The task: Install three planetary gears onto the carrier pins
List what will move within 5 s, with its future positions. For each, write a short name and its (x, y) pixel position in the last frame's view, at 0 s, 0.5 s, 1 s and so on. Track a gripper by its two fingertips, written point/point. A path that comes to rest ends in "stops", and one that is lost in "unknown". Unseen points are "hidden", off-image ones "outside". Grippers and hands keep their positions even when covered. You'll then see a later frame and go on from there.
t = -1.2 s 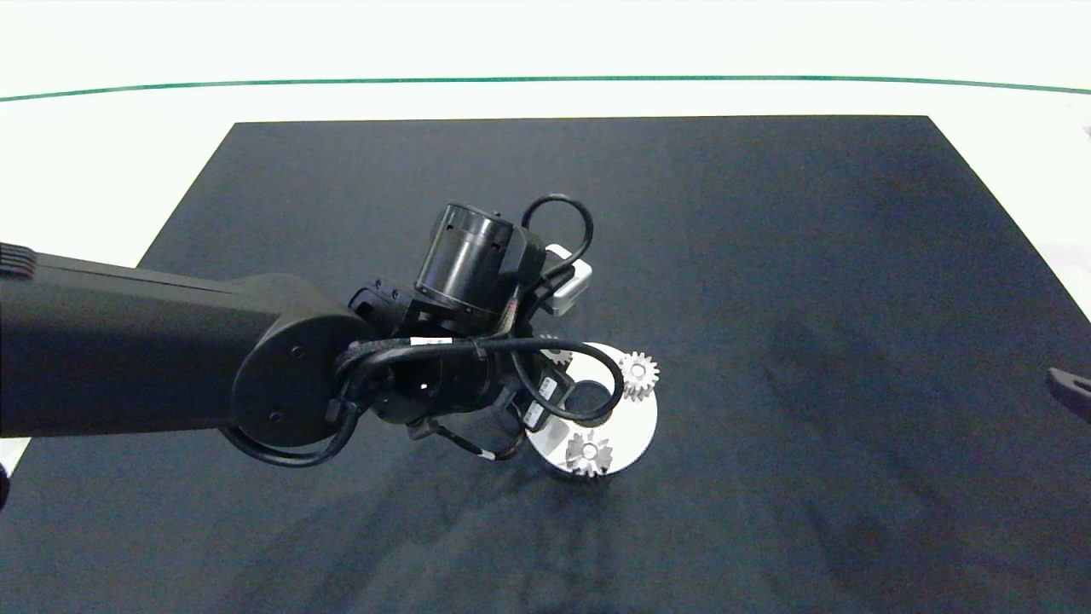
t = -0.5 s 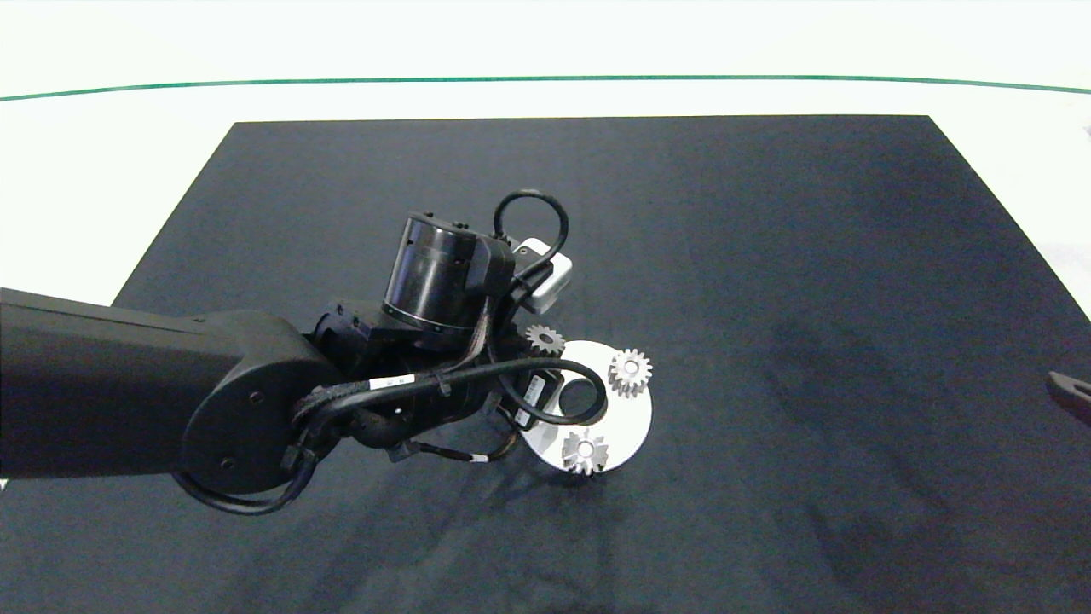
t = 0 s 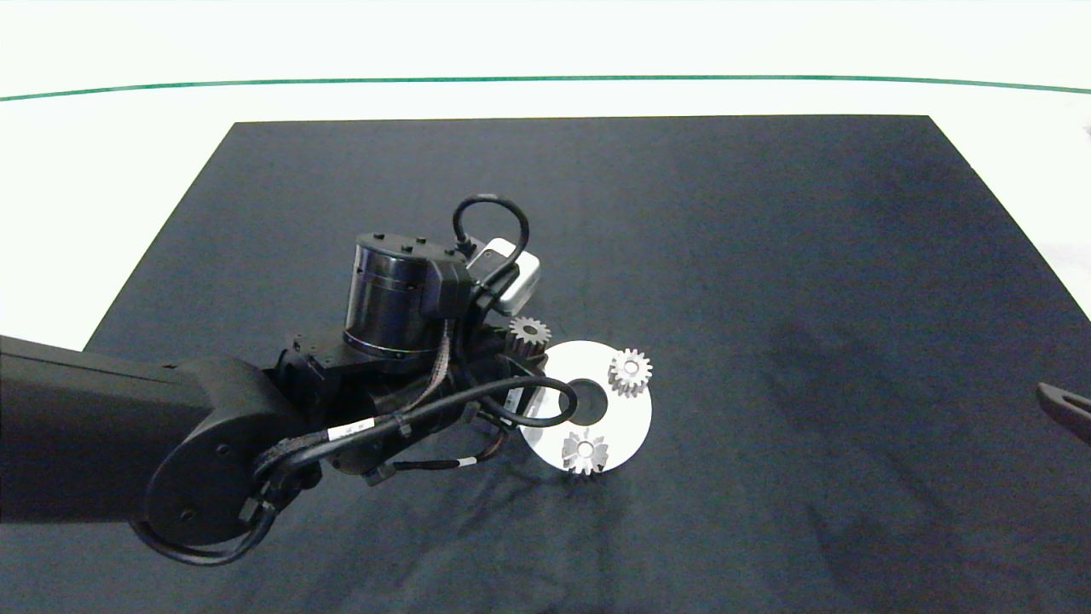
small silver gear: (528, 333) (520, 326) (526, 332) (542, 348) (544, 354) (538, 359) (534, 363) stops
robot's left gripper: (520, 345)/(523, 347) (508, 334)/(510, 335) (527, 347)/(530, 349) (542, 359)/(545, 361) (540, 369)/(543, 371) (535, 367)/(537, 368) (531, 369)/(534, 371) (495, 346)/(574, 393) (453, 316)/(537, 358) (161, 228)/(291, 266) outside
robot's right gripper: (1052, 378)/outside (1039, 387)/outside (1034, 390)/outside (1031, 390)/outside (1027, 391)/outside (1026, 391)/outside (1028, 391)/outside (1028, 391)/outside (1038, 387)/outside outside/(965, 99) outside

